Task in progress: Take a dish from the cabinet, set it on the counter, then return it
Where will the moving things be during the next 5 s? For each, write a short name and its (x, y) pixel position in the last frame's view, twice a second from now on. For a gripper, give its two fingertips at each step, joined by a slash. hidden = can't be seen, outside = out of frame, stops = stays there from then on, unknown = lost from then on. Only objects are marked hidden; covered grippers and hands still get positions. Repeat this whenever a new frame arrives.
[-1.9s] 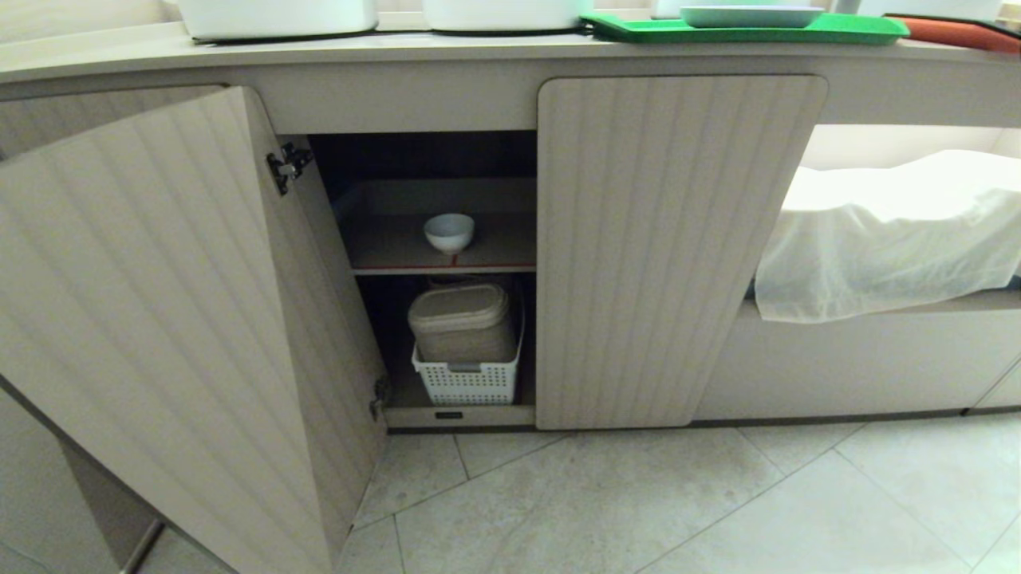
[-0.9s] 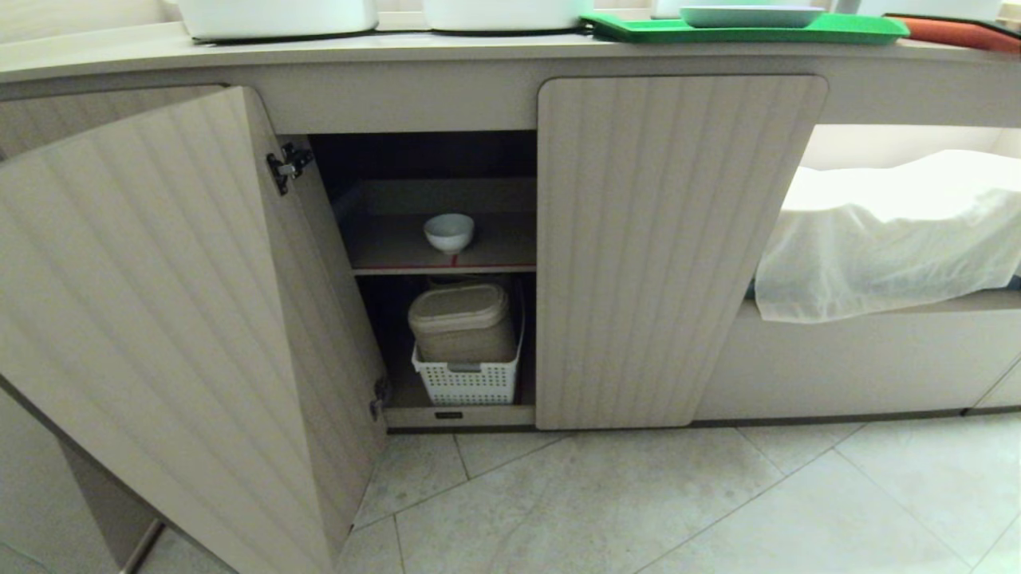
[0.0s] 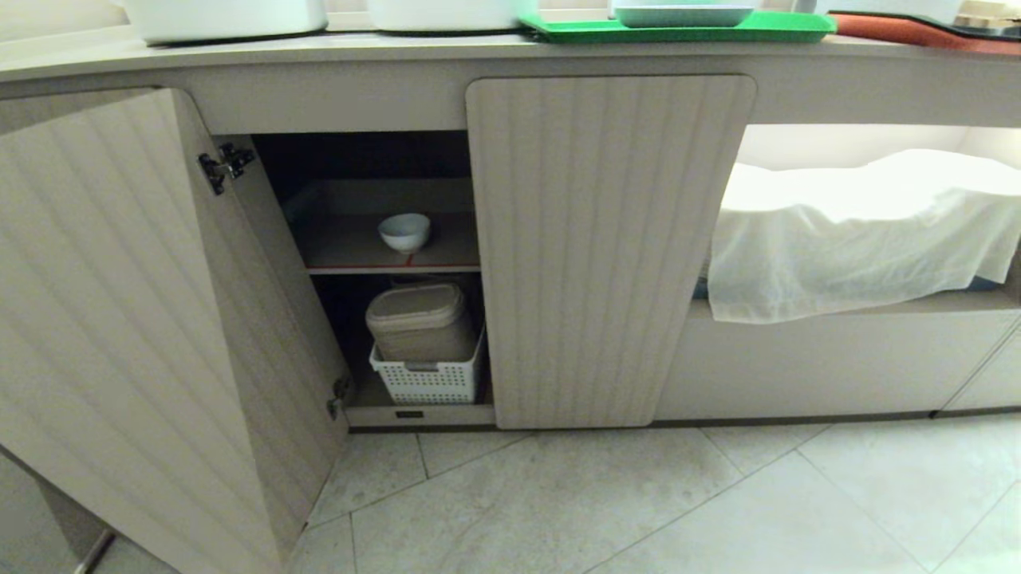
small white bowl: (404, 233) (374, 233) (372, 233) (367, 240) (353, 264) (334, 294) (317, 320) stops
robot's left gripper: outside outside outside outside outside outside outside outside outside (71, 504)/(74, 504) (164, 469)/(167, 467)

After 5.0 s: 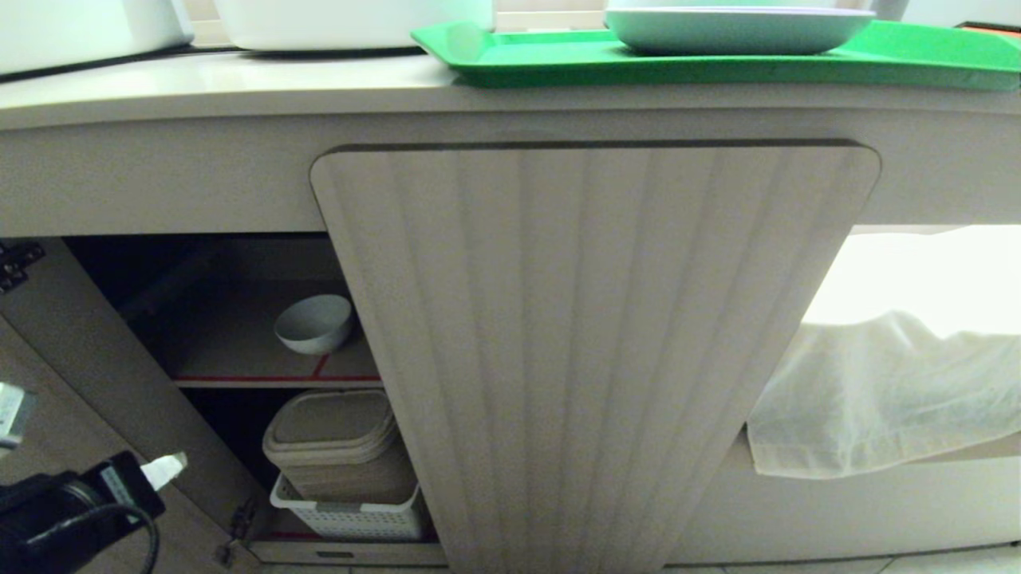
robot's left gripper: (164, 469)/(167, 467) (217, 420)/(220, 418) (239, 385)/(242, 384) (246, 361)/(249, 360) (229, 363)/(276, 345) (219, 350)/(282, 326) (218, 336)/(284, 310) (226, 324)/(291, 299) (235, 317)/(298, 292) (242, 322)/(303, 297) (248, 322)/(308, 297)

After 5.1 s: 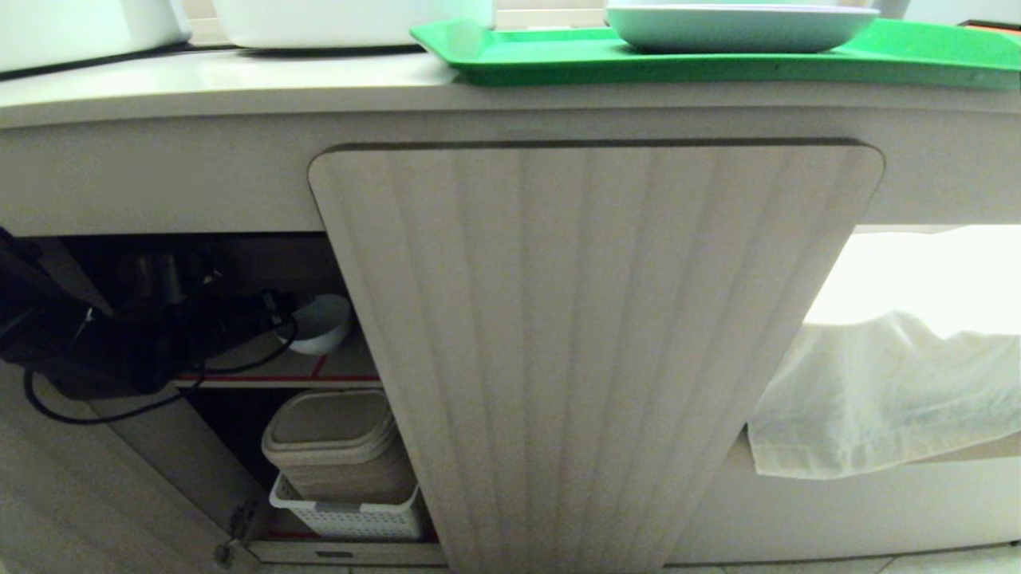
small white bowl: (314, 324) (314, 324) (314, 324) (314, 324) (314, 324) (314, 324) (314, 324) (329, 312) (331, 306) (327, 308) (318, 333)
robot's left gripper: (249, 322)/(309, 297) (253, 335)/(312, 308) (255, 333)/(314, 307) (258, 337)/(317, 311) (263, 328)/(320, 303) (268, 331)/(324, 305) (278, 332)/(327, 310) (302, 322)/(306, 320) (300, 319)/(303, 318) (296, 318)/(299, 317) (289, 346)/(291, 345)

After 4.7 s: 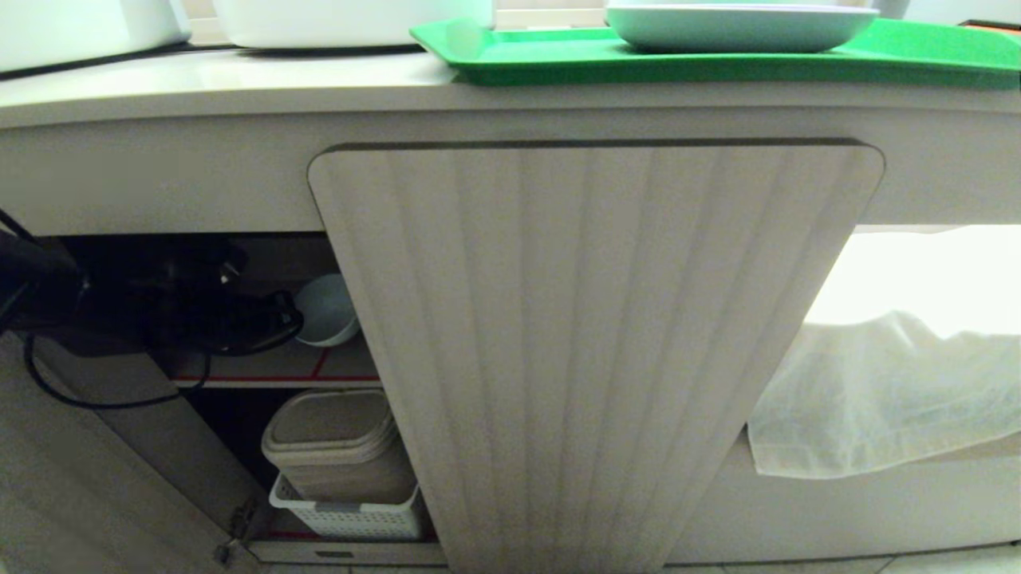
small white bowl: (325, 309) (315, 345) (292, 389) (244, 462) hidden hidden hidden hidden hidden hidden hidden
robot's left gripper: (295, 324)/(298, 323) (283, 361)/(286, 360) (252, 409)/(256, 407) (193, 483)/(197, 481) outside outside outside outside outside outside outside

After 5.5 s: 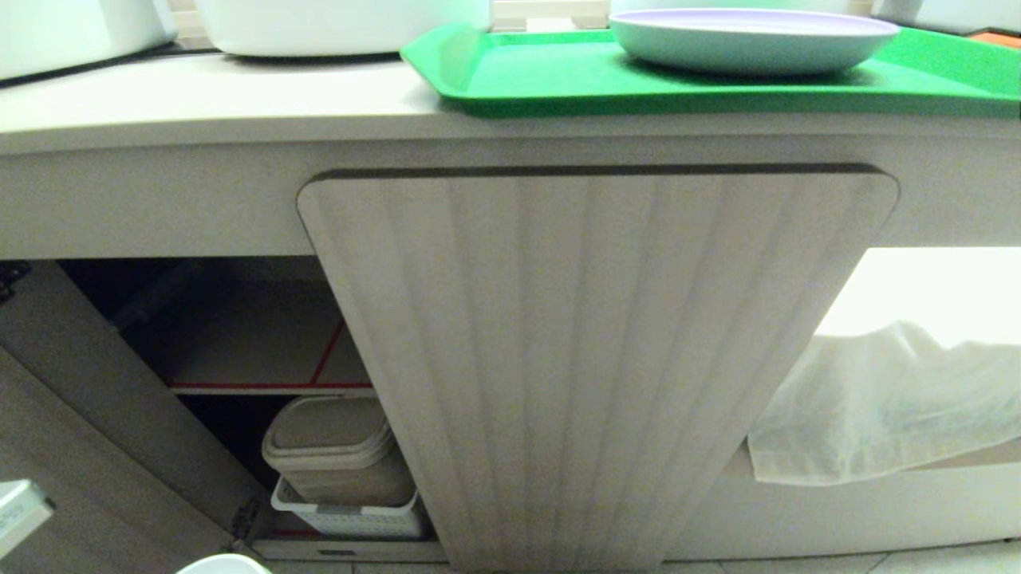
small white bowl: (217, 571) (216, 571) (216, 571) (215, 571) (212, 570) (210, 568) (212, 551) (234, 495) (274, 427) (303, 387) (300, 368)
robot's left gripper: outside outside outside outside outside outside outside (174, 500)/(179, 500) (224, 427)/(229, 426) (264, 388)/(268, 387) (264, 377)/(268, 376)

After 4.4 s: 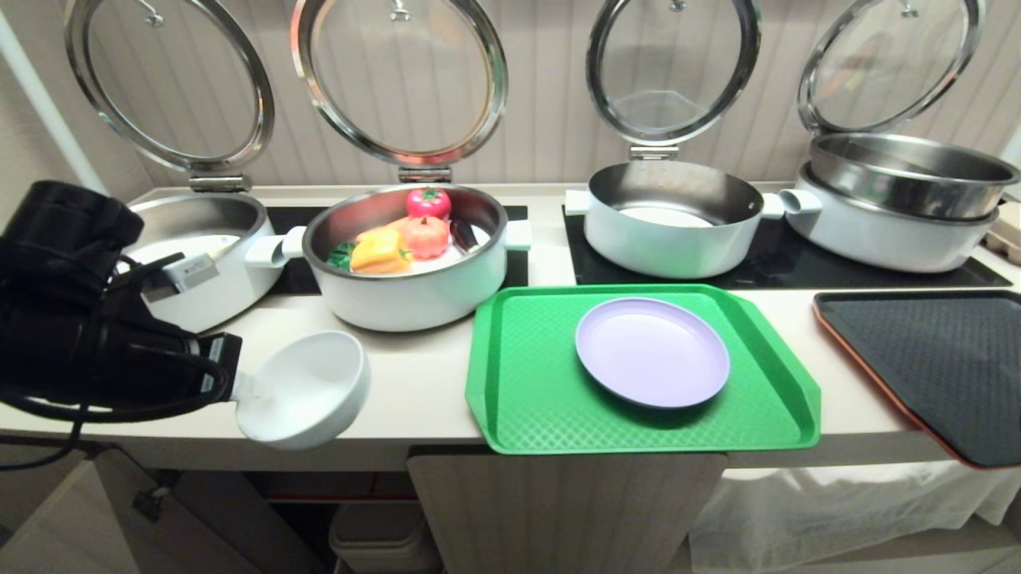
small white bowl: (303, 391) (301, 372) (299, 353) (298, 350) (297, 346) (300, 346) (305, 350) stops
robot's left gripper: (258, 397)/(262, 396) (264, 379)/(268, 378) (256, 361)/(259, 360) (258, 361)/(261, 360) (254, 355)/(258, 354) (259, 356)/(262, 355) (262, 360)/(266, 359) (267, 362)/(270, 361) (250, 368)/(290, 359) (243, 361)/(306, 346) (234, 362)/(306, 344)

